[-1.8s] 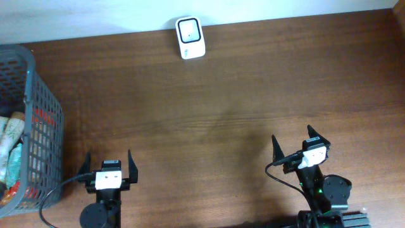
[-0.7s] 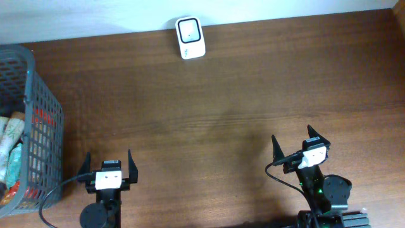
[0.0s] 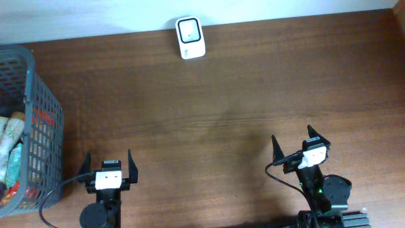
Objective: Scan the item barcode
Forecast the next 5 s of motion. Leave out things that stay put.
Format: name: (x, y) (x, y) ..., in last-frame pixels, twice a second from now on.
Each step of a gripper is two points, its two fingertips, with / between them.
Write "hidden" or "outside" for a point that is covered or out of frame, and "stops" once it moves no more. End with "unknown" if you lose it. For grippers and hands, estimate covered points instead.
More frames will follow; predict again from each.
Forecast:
left gripper: (89, 152)/(129, 149) (89, 152)/(129, 149) (89, 152)/(129, 149) (89, 152)/(129, 149) (89, 152)/(129, 149) (89, 152)/(129, 149) (86, 150)/(127, 147) (67, 92)/(92, 107) (52, 35)/(59, 71) outside (19, 115)/(27, 132)

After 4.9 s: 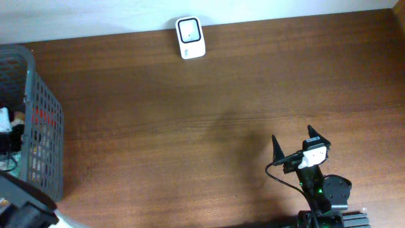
orange spaghetti pack: (24, 157) (14, 144) (3, 132) (25, 141) (42, 148) (42, 148) (54, 143) (117, 130) (180, 116) (212, 122) (216, 129)
white tube with gold cap: (8, 144) (13, 144) (19, 143) (19, 143) (19, 143) (19, 143) (19, 143) (17, 144) stops
teal pouch: (15, 164) hidden hidden hidden (7, 153) (7, 154) (5, 156) (5, 156) (5, 156) (5, 156) hidden
left gripper: (19, 115)/(27, 132) outside outside outside (16, 111)/(24, 128) (19, 108)/(26, 128) (40, 112)/(46, 130) (109, 104)/(118, 116) (178, 96)/(190, 102) (203, 103)/(227, 104) (92, 76)/(112, 91)

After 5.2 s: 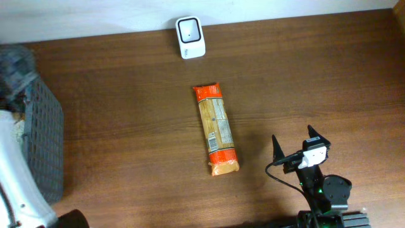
white tube with gold cap: (15, 145) (15, 145) (15, 145) (41, 143) (106, 137) (171, 131) (197, 129) stops
teal pouch: hidden (10, 152) hidden hidden hidden (37, 162) (39, 164) (39, 165) (39, 165) (21, 131) (100, 111)
left gripper: (19, 54)/(32, 79) (9, 114)/(23, 124) (8, 122)/(22, 127) (31, 119)/(44, 124) (91, 100)/(101, 112) (152, 81)/(158, 100) (52, 61)/(69, 88) (25, 107)/(35, 130) (19, 134)/(27, 154) (8, 113)/(15, 127) (94, 99)/(104, 101)

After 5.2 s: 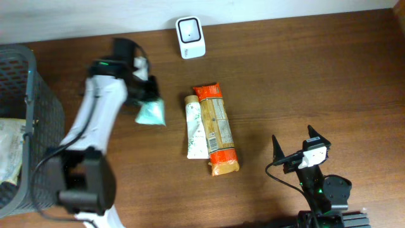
teal pouch: (151, 111) (173, 118) (175, 118) (175, 118) (175, 118) (175, 118) (175, 118) (176, 118) (185, 118) stops
pale yellow snack bag: (8, 151) (8, 151) (8, 151) (8, 151) (8, 151) hidden hidden (157, 123) (164, 126) stops
left gripper: (146, 100)/(158, 98) (180, 82)/(183, 100) (122, 97)/(126, 116) (57, 115)/(63, 134) (12, 128)/(20, 148) outside outside (149, 99)/(158, 114) (164, 93)/(170, 111) (26, 68)/(38, 87) (7, 94)/(15, 111)

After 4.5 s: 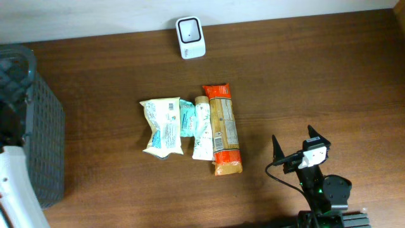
small teal tissue pack: hidden hidden (1, 138) (23, 98) (69, 59) (138, 122) (138, 136) stops
left gripper: (16, 67)/(28, 85) (6, 96)/(14, 112) (0, 119)/(4, 133) (20, 90)/(27, 104) (63, 60)/(76, 68) (137, 111)/(146, 109) (140, 75)/(145, 97) (93, 47)/(101, 75) (49, 52)/(58, 84) stops
right gripper: (273, 135)/(309, 125) (273, 135)/(309, 125) (273, 135)/(309, 125) (273, 135)/(309, 125) (273, 135)/(309, 125) (273, 135)/(309, 125) (273, 135)/(309, 125) (274, 134)/(310, 125) (272, 132)/(306, 120) (257, 120)/(281, 103) (237, 109)/(242, 103)

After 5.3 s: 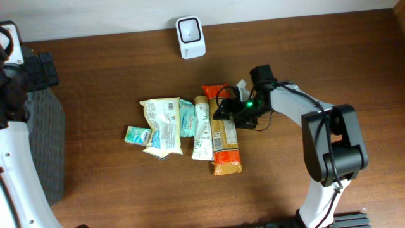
orange spaghetti pack: (223, 129) (221, 130) (259, 129) (260, 129) (259, 130) (258, 131) (250, 133) (245, 118) (247, 74) (206, 41) (173, 14)
right gripper: (213, 117)/(221, 106) (221, 122)/(228, 114) (248, 119)/(263, 117) (246, 114)/(260, 109) (244, 113)/(257, 108) (246, 116)/(254, 105) (244, 120)/(250, 111) (242, 109)/(249, 103) (246, 68)/(252, 65) (204, 38)/(211, 40) (171, 14)/(178, 19)

